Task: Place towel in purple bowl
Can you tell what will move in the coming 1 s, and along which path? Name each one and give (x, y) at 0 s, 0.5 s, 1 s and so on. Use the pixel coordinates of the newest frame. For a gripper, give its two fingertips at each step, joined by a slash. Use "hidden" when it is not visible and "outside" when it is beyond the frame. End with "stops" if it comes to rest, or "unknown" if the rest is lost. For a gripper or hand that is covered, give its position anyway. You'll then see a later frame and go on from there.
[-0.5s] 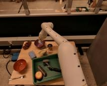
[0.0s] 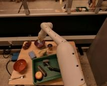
robot's right gripper: (39, 41)/(39, 41) (40, 42)/(37, 40) (42, 43)/(34, 39)

